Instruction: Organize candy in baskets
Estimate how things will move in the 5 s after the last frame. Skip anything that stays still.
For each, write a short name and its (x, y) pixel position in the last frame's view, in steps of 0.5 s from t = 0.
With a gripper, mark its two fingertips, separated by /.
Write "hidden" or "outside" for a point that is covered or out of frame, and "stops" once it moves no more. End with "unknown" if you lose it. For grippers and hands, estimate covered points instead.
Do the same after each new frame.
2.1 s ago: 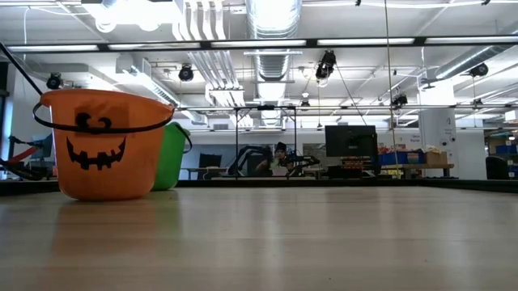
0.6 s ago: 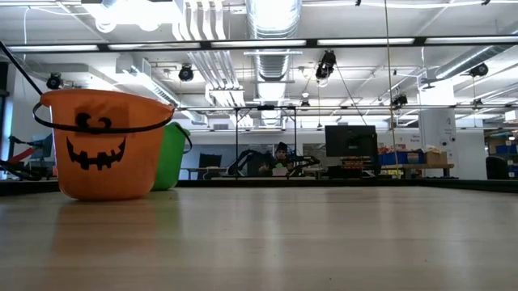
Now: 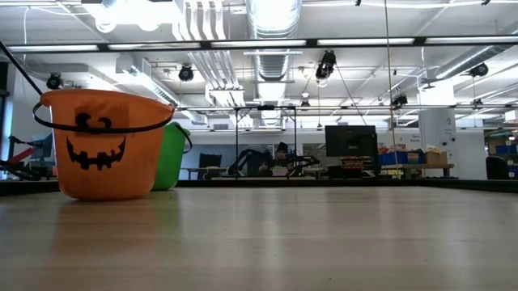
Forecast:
brown wrapped candy bar: hidden hidden hidden hidden (173, 27) (147, 37) (132, 46) (136, 54) (139, 62) (146, 77) (151, 85)
robot's left gripper: outside outside outside (220, 2)/(221, 1) (155, 9)/(155, 8) (137, 13)/(138, 12) (122, 23)/(122, 23) (133, 31)/(133, 30) (133, 52)/(134, 52) (146, 68)/(146, 68) (153, 73)/(157, 73)
robot's right gripper: outside outside outside outside outside/(395, 0) (391, 14)/(393, 22) (382, 30)/(387, 34) (360, 42)/(371, 46) (358, 50)/(370, 52) (358, 58)/(370, 58) (363, 61)/(374, 63)

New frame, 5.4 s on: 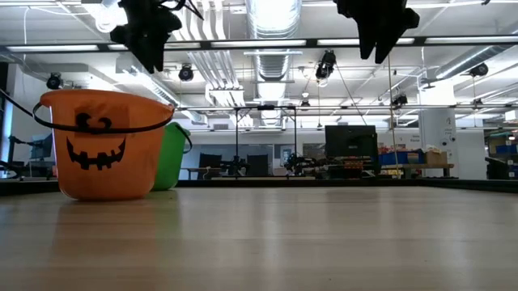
robot's left gripper: (152, 74)/(159, 72) (166, 64)/(172, 59) (204, 30)/(210, 19) outside outside outside outside outside outside outside outside
robot's right gripper: (365, 60)/(377, 64) (414, 25)/(430, 40) outside outside outside outside outside outside outside outside outside

